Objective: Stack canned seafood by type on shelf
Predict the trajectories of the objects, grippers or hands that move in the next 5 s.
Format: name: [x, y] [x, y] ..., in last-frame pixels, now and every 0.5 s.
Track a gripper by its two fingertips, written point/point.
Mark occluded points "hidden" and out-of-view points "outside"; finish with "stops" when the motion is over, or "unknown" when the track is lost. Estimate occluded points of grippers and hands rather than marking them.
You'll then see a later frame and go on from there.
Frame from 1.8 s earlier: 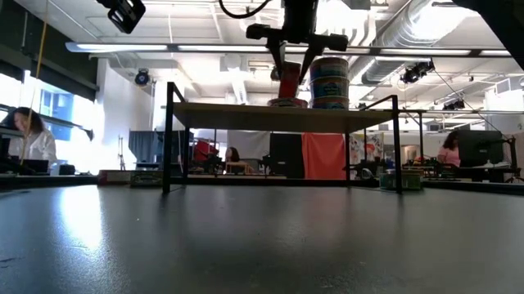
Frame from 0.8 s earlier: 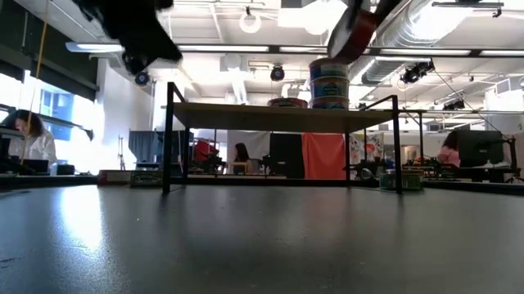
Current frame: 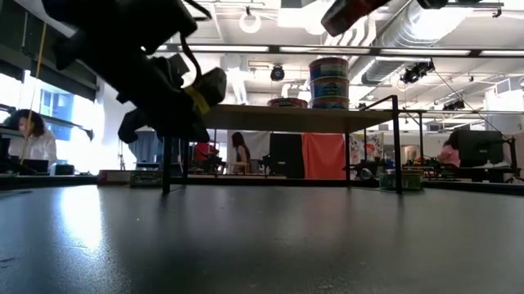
red tuna can: [347, 13] [296, 22] [279, 44] [273, 66] [282, 76] [283, 85] [280, 89] [279, 88] [279, 87] [280, 90] [281, 92]
left gripper: [201, 142]/[208, 139] [171, 140]/[177, 137] [155, 105]/[161, 101] [142, 61]/[147, 57] [136, 45]/[141, 41] [132, 43]/[137, 38] [129, 42]/[134, 37] [129, 42]/[133, 37] [130, 42]/[134, 37] [133, 45]/[137, 41] outside
right gripper: [347, 2]/[359, 16] [295, 10]/[307, 29] [279, 33]/[287, 54] [272, 56]/[277, 76] [276, 67]/[280, 89] [275, 76]/[278, 97] [272, 80]/[274, 100] [268, 79]/[269, 100] [266, 76]/[268, 99] [269, 73]/[283, 91] [273, 46]/[302, 63]

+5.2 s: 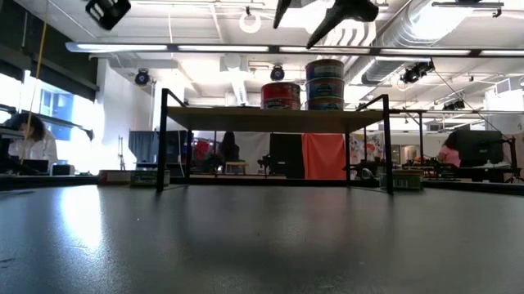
red tuna can: hidden hidden hidden hidden [183, 192] [182, 192] [188, 192] [205, 190] [219, 176] [236, 156] [295, 161]
left gripper: outside outside outside outside [184, 188]/[196, 186] [84, 166]/[94, 163] [75, 198]/[87, 193] [138, 196]/[148, 191] [162, 200]/[170, 195] [175, 209]/[184, 202] [174, 194]/[181, 189]
right gripper: [275, 28]/[308, 47] [390, 46]/[396, 47] [415, 74]/[424, 76] [395, 65]/[404, 67] [388, 50]/[395, 51] [323, 113]/[331, 117] [274, 168]/[281, 173] [258, 180]/[263, 186] [264, 160]/[269, 166] [259, 108]/[266, 114] [278, 78]/[283, 83]

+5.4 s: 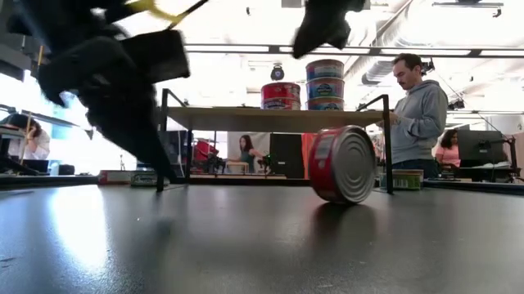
red tuna can: [342, 165] [356, 166] [370, 167] [350, 167] [336, 167] [322, 167] [304, 146] [271, 41] [275, 56] [278, 68] [278, 71]
right gripper: [293, 54]/[297, 58] [314, 100]/[330, 103] [334, 145]/[363, 148] [297, 52]/[302, 55] [297, 89]/[308, 89] [298, 125]/[314, 122] [293, 133]/[312, 129] [267, 24]/[281, 26] [277, 42]/[279, 55] [278, 52]/[282, 69] [279, 56]/[282, 72]

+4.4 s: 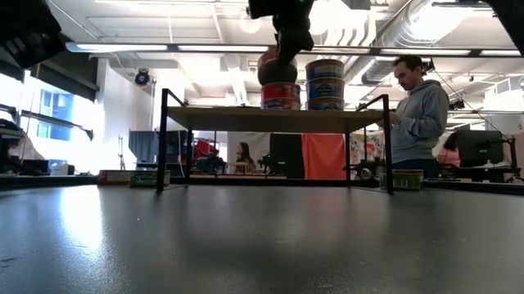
red tuna can: [278, 67] [278, 70] [277, 73] [276, 76] stops
right gripper: [278, 51]/[282, 68] [279, 55]/[282, 71] [279, 59]/[282, 76] [276, 62]/[281, 80] [268, 60]/[279, 72] [261, 57]/[276, 64] [393, 85]/[407, 86] [481, 113]/[490, 113] [461, 124]/[469, 125] [431, 131]/[438, 134] [402, 130]/[409, 134]

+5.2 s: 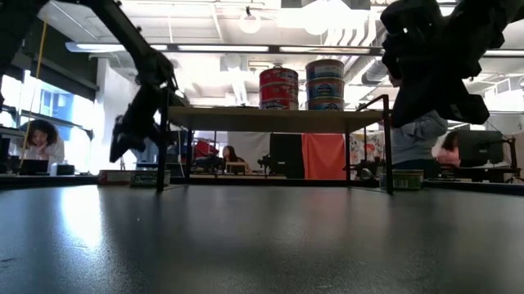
red tuna can: [278, 92] [278, 92] [278, 92] [278, 92] [278, 92] [279, 92] [282, 91] [287, 90] stops
red tuna can: [279, 78] [279, 78] [279, 78] [279, 78] [279, 78] [280, 77] [282, 76] [287, 74] [292, 73] stops
red tuna can: [116, 177] [114, 177] [101, 178] [79, 178] [62, 178] [32, 179] [5, 180] [2, 181] [0, 181] hidden hidden
wooden shelf with black frame: [275, 129] [275, 129] [275, 129] [275, 129] [275, 129] [276, 129] [278, 128] [284, 127] [289, 127] stops
left gripper: [111, 162]/[114, 163] [108, 172]/[112, 172] [93, 172]/[98, 173] [64, 172]/[69, 173] [41, 172]/[47, 174] [14, 172]/[19, 174] [0, 171]/[0, 175] [0, 172]/[0, 175] [0, 173]/[0, 176] outside outside
right gripper: [391, 124]/[397, 128] [386, 119]/[392, 122] [377, 110]/[383, 115] [377, 109]/[383, 113] [377, 107]/[382, 112] [377, 107]/[382, 112] [377, 107]/[382, 112] [377, 107]/[382, 112] [377, 108]/[382, 112] [349, 80]/[354, 85] [293, 109]/[297, 114]

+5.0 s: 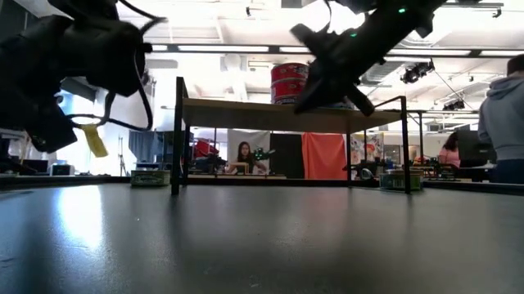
red tuna can: [292, 89] [286, 92] [282, 95] stops
red tuna can: [292, 73] [286, 76] [282, 80] stops
red tuna can: hidden [31, 184] [146, 187] [229, 187] [251, 187] [248, 187] [248, 187] [241, 150] [266, 159] [279, 165] [281, 166]
wooden shelf with black frame: [289, 127] [283, 128] [279, 130] stops
left gripper: outside outside [166, 184]/[177, 183] [228, 178]/[236, 176] [248, 143]/[255, 139] [216, 163]/[222, 158] [205, 190]/[211, 185] [215, 201]/[221, 196] [235, 202]/[241, 196] [178, 184]/[184, 179] [165, 96]/[170, 90]
right gripper: [293, 109]/[297, 114] [266, 104]/[270, 109] [266, 70]/[271, 75] [323, 34]/[328, 39] [365, 72]/[370, 77] [328, 150]/[334, 156] [288, 182]/[292, 187] [254, 116]/[259, 121] [241, 100]/[248, 105] [278, 66]/[282, 70] [286, 122]/[313, 114]

